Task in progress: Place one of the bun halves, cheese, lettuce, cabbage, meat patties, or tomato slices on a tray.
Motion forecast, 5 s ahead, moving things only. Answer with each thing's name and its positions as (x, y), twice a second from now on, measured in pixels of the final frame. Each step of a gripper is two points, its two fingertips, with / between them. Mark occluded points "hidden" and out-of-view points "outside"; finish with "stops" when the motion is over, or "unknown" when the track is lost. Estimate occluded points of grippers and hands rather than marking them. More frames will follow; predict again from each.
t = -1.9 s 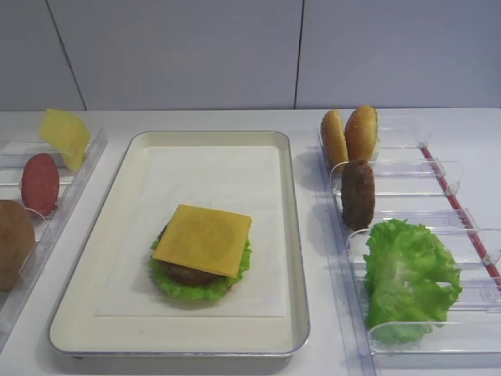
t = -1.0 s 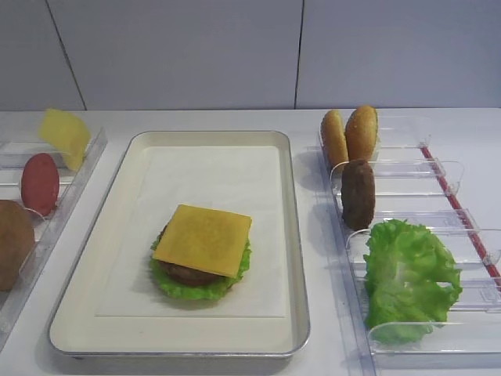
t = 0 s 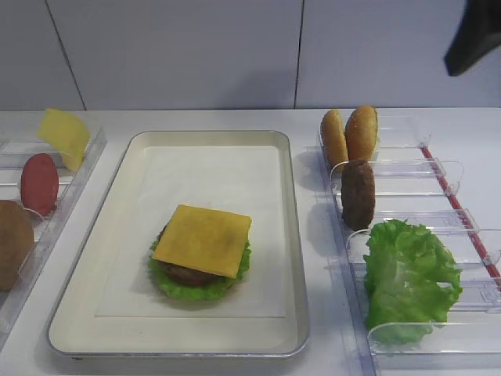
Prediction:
sesame top bun half: (334, 140) (334, 140) (334, 140) (334, 140) (334, 140) (334, 139) (329, 128) (282, 74) (261, 86) (226, 142) (204, 174)
robot's right gripper: (469, 64)/outside (342, 68)/(389, 65) (323, 101)/(361, 99) (307, 120)/(341, 119) (310, 124)/(341, 122) (315, 134)/(343, 132) (320, 114)/(338, 113) (281, 52)/(298, 56) (255, 56)/(273, 62) (211, 108)/(227, 119) (208, 167)/(220, 181)

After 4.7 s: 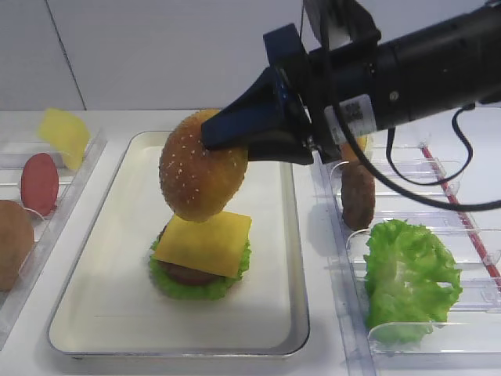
sesame top bun half: (203, 165) (205, 180) (207, 196) (207, 209) (203, 213) (198, 218) (197, 221) (211, 220) (218, 224) stops
robot's right gripper: (204, 130)/(217, 142) (203, 170)/(212, 186) (211, 178)/(221, 193) (213, 178)/(224, 193) (198, 182)/(209, 196) (198, 193)/(209, 207) (199, 198)/(212, 214) (218, 181)/(233, 201) (220, 196)/(239, 220) (210, 193)/(235, 215) (202, 199)/(227, 219)

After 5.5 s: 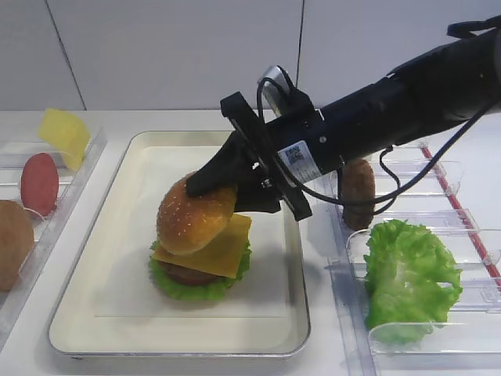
sesame top bun half: (196, 213) (193, 210) (190, 218) (193, 221) (196, 225) (199, 227) (203, 229) (207, 232) stops
robot's right gripper: (191, 189)/(206, 205) (187, 186)/(201, 202) (185, 193)/(198, 209) (187, 203)/(201, 218) (193, 211)/(211, 228) (201, 206)/(222, 220) (203, 212)/(233, 230) (211, 203)/(244, 218) (219, 199)/(253, 211) (209, 205)/(244, 214) (210, 202)/(245, 212)

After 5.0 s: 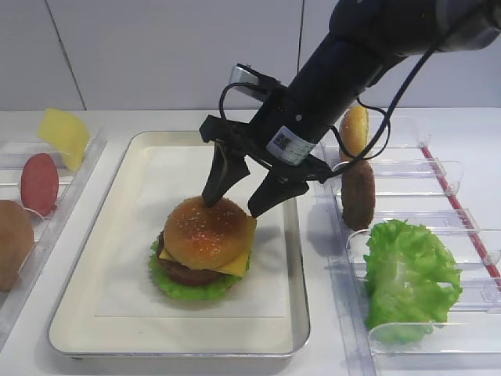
robot's right gripper: (211, 203)/(246, 212) (202, 205)/(237, 214) (201, 204)/(236, 213) (224, 159)/(261, 163) (296, 64)/(335, 60) (452, 15)/outside outside stops

